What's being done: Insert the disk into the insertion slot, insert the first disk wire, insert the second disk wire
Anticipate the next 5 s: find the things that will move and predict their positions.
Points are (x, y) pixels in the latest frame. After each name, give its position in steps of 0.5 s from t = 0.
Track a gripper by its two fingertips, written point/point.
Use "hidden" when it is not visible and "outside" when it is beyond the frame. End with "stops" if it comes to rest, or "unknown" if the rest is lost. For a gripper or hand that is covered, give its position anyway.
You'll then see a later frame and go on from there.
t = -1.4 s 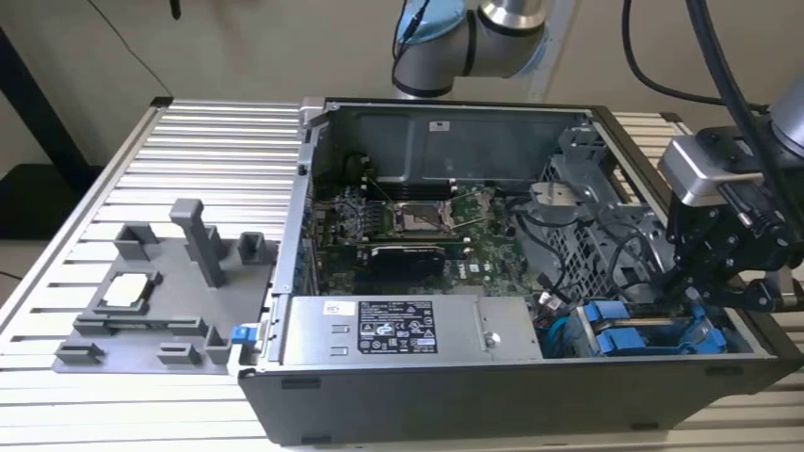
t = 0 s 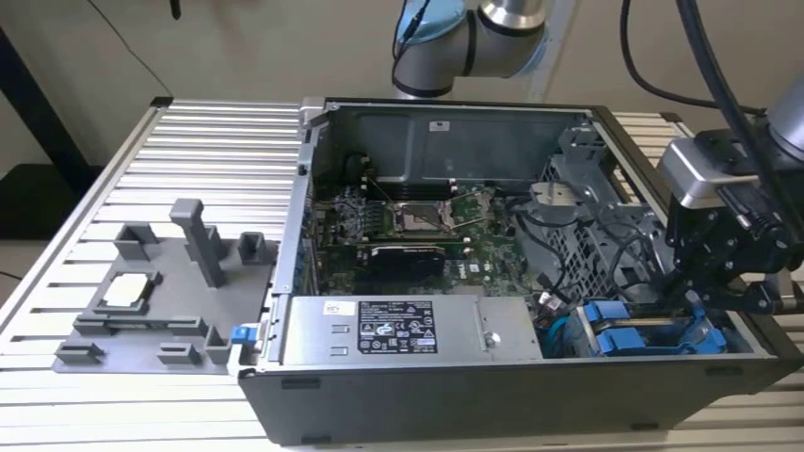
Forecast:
gripper: (672, 291)/(678, 299) (671, 292)/(677, 300) (670, 294)/(675, 302) (670, 294)/(675, 303) (669, 293)/(676, 304) (667, 287)/(680, 308) (678, 274)/(692, 296) (691, 259)/(707, 281) (697, 251)/(714, 274) (697, 250)/(713, 273) (687, 236)/(701, 259)

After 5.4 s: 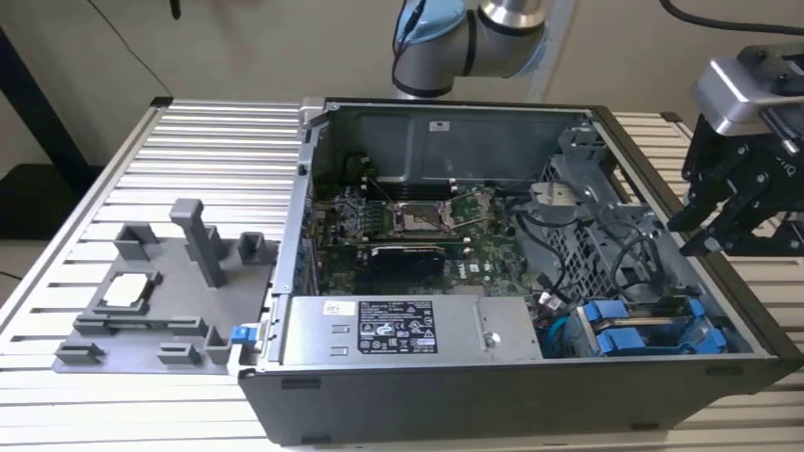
gripper: (679, 225)/(691, 247) (666, 211)/(677, 232) (657, 205)/(668, 226) (641, 204)/(652, 224) (631, 203)/(641, 223) (622, 204)/(633, 224) (609, 204)/(619, 224) (601, 205)/(612, 225) (595, 205)/(606, 225) stops

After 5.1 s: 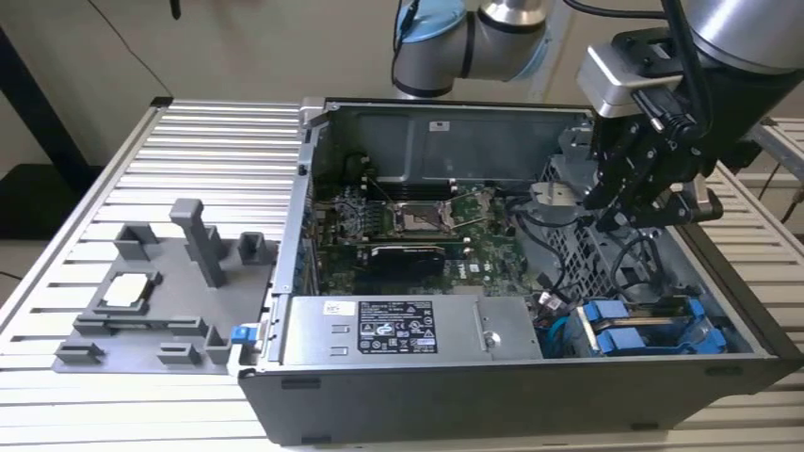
gripper: (594, 206)/(606, 226) (592, 207)/(604, 227) (588, 208)/(599, 228) (577, 208)/(589, 228) (575, 210)/(587, 229) (576, 210)/(588, 230) (576, 210)/(588, 230) (578, 215)/(585, 226) stops

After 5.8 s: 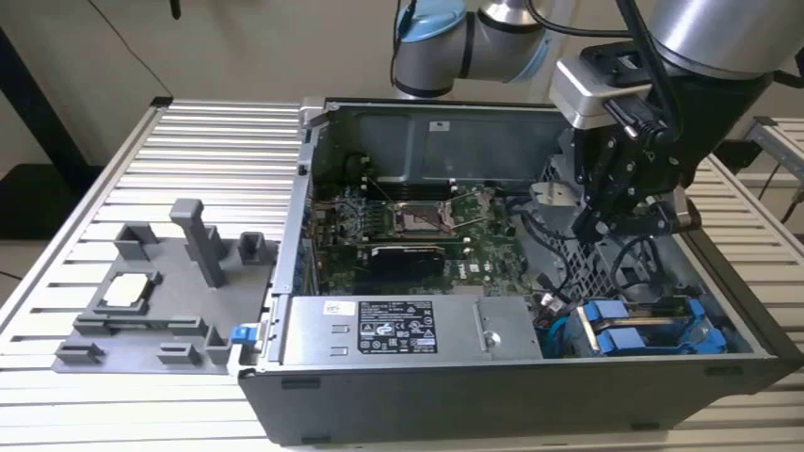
black disk cable with connector: (569, 234) (571, 238) (574, 242) (578, 243) (581, 245) (581, 244) (581, 243) (581, 241) (580, 240) (578, 236) (574, 232)
gripper: (585, 232)/(588, 236) (589, 242)/(592, 246) (598, 247)/(601, 251) (607, 251)/(611, 255) (607, 250)/(611, 254) (607, 250)/(610, 254) (607, 249)/(610, 254) (606, 248)/(612, 255) (603, 240)/(616, 257) (602, 234)/(614, 250) (597, 225)/(609, 241)

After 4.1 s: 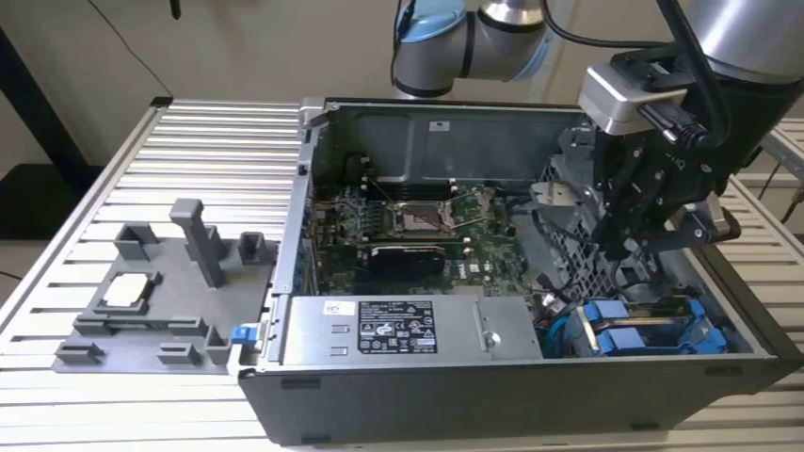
black disk cable with connector: (580, 240) (577, 235) (574, 231) (570, 226) stops
gripper: (604, 239)/(616, 255) (601, 232)/(613, 249) (597, 222)/(609, 239) (595, 217)/(606, 234) (586, 221)/(597, 237) (582, 211)/(592, 228) (579, 209)/(588, 226) (577, 211)/(587, 228) (578, 215)/(588, 232) (579, 220)/(589, 237) (582, 222)/(589, 234)

